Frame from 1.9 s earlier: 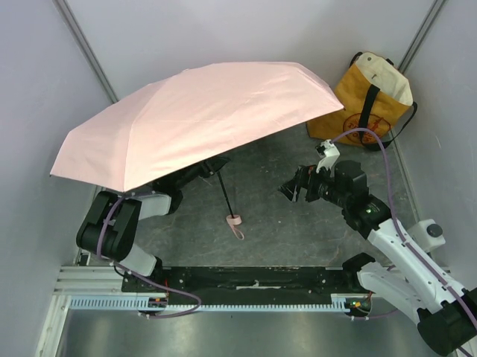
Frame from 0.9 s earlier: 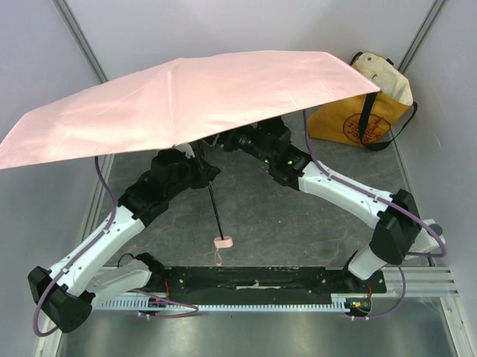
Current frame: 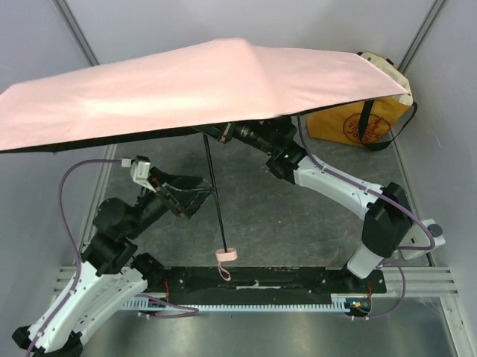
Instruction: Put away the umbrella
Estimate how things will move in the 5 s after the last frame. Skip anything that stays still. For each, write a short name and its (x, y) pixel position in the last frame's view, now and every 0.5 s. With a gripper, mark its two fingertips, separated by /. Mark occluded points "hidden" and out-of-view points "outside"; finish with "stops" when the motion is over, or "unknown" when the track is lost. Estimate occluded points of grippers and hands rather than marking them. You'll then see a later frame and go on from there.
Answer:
pink umbrella: (198, 108) (228, 120) (216, 121) (191, 109) (185, 104) (186, 110) (186, 106) (188, 101) (198, 106) (202, 130) (201, 126)
robot's left gripper: (202, 178)/(214, 187) (235, 175)/(235, 185) (230, 179)/(230, 179) (219, 163)/(219, 163) (212, 164)/(213, 164) (210, 162)/(211, 162) (209, 163)/(210, 163) (206, 162)/(207, 162) (210, 170)/(211, 170) (213, 177)/(214, 177) (213, 180)/(214, 180)
robot's right gripper: (191, 124)/(191, 124) (204, 116)/(204, 116) (204, 126)/(207, 125) (189, 93)/(205, 95) (181, 78)/(194, 81) (179, 70)/(193, 75) (179, 67)/(189, 73) (185, 69)/(186, 70) (199, 87)/(202, 89) (207, 100)/(210, 102) (202, 109)/(206, 110)

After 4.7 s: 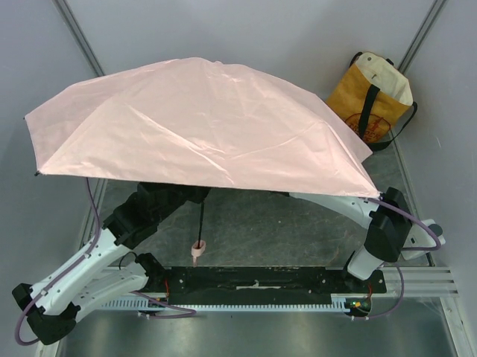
pink umbrella: (202, 137) (200, 121) (205, 120) (212, 122) (222, 120) (236, 124) (243, 126) (241, 128) (225, 116) (221, 114) (213, 112)
robot's left gripper: (213, 177)/(214, 177) (213, 182)/(214, 182) (204, 162)/(209, 163) (201, 189)/(215, 198) (227, 202)/(227, 202) (229, 202)/(230, 202) (228, 204)/(228, 204) (229, 203)/(230, 204) (222, 191)/(223, 191) (218, 187)/(218, 187) (218, 184)/(218, 184)
robot's right gripper: (204, 100)/(207, 102) (200, 121)/(204, 121) (187, 146)/(190, 146) (204, 129)/(206, 131) (207, 137)/(209, 139) (219, 143)/(221, 145) (222, 148)/(225, 149) (222, 149)/(225, 150) (209, 181)/(209, 181) (214, 157)/(224, 159) (204, 139)/(215, 143)

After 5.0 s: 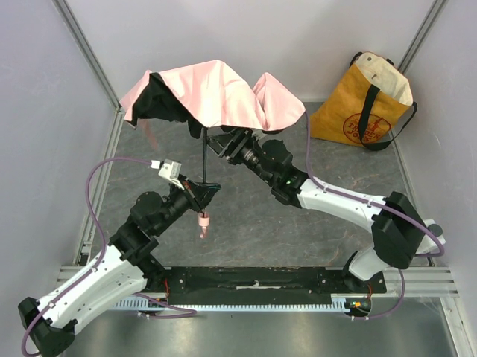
pink umbrella: (213, 112) (213, 116) (210, 119) (204, 113) (208, 117) (226, 129) (219, 142) (245, 142) (249, 177) (266, 175) (273, 169)
robot's left gripper: (218, 184)/(218, 184) (213, 188)/(214, 188) (210, 186)/(211, 186) (209, 184)/(210, 184) (207, 181)/(208, 181) (217, 187)/(218, 187) (216, 175)/(227, 178) (201, 197)/(210, 203) (193, 203)/(203, 214) (197, 194)/(211, 196) (191, 188)/(205, 196)
robot's right gripper: (204, 139)/(214, 142) (201, 126)/(214, 129) (195, 139)/(210, 140) (204, 119)/(219, 122) (206, 117)/(211, 118) (219, 128)/(224, 129) (215, 144)/(220, 144) (239, 148)/(243, 148) (248, 186)/(251, 182) (259, 185)/(263, 180) (265, 178)/(269, 174)

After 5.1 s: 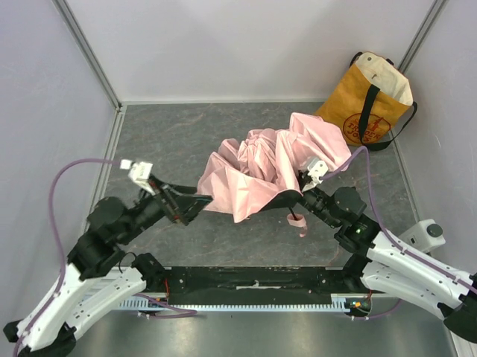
pink umbrella: (274, 168) (265, 179) (258, 184) (259, 188) (253, 189) (236, 190) (219, 191) (209, 196) (214, 203) (224, 202) (232, 207)
robot's left gripper: (197, 188)/(211, 196) (230, 194)/(239, 204) (222, 204)/(223, 222) (194, 172)/(202, 198) (239, 164)/(248, 180) (240, 158)/(241, 159) (219, 159)/(220, 160) (212, 162)/(214, 162) (223, 168)/(224, 169) (241, 172)/(242, 173) (230, 175)/(241, 185)
robot's right gripper: (265, 179)/(269, 174) (254, 193)/(257, 187) (257, 195)/(259, 189) (257, 202)/(259, 196) (249, 199)/(251, 193) (245, 192)/(247, 187) (278, 204)/(298, 196) (261, 179)/(277, 166) (230, 195)/(246, 178) (232, 201)/(242, 186) (241, 198)/(242, 197)

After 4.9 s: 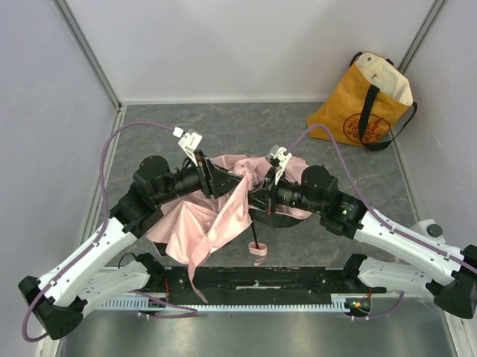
pink umbrella: (227, 209) (245, 203) (262, 198) (264, 196) (258, 198) (250, 201) (249, 202) (243, 200) (244, 196) (249, 193) (249, 193)
robot's left gripper: (238, 175)/(243, 180) (205, 174)/(215, 190) (237, 206)/(241, 209) (216, 205)/(225, 214) (197, 192)/(214, 196) (202, 189)/(215, 196) (199, 181)/(215, 190) (214, 179)/(225, 192) (188, 187)/(201, 194) (217, 178)/(229, 187) (234, 179)/(240, 196)
robot's right gripper: (242, 196)/(242, 196) (254, 199)/(255, 198) (262, 198)/(264, 195) (269, 202)/(271, 199) (261, 206)/(263, 203) (257, 204)/(258, 201) (256, 205)/(257, 201) (249, 199)/(250, 196) (251, 194)/(252, 190) (246, 196)/(247, 193) (242, 199)/(243, 196)

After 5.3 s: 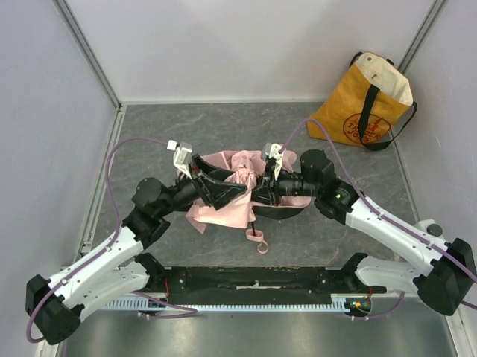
pink umbrella: (247, 192) (250, 194) (253, 199) (255, 207) (257, 208) (256, 209) (254, 210) (258, 204) (266, 208) stops
robot's left gripper: (240, 175)/(246, 187) (244, 179)/(249, 184) (247, 178)/(247, 178) (242, 191)/(242, 191) (241, 189)/(241, 189) (242, 190)/(242, 190) (242, 188)/(242, 188) (231, 186)/(236, 195) (231, 201)/(238, 214) (229, 208)/(229, 208) (233, 208)/(233, 209)
robot's right gripper: (243, 197)/(244, 194) (249, 202)/(250, 199) (251, 198)/(253, 196) (252, 206)/(264, 189) (249, 200)/(264, 185) (241, 210)/(254, 193) (237, 207)/(244, 197) (250, 201)/(252, 199) (253, 202)/(255, 200) (255, 205)/(257, 202) (247, 215)/(247, 212)

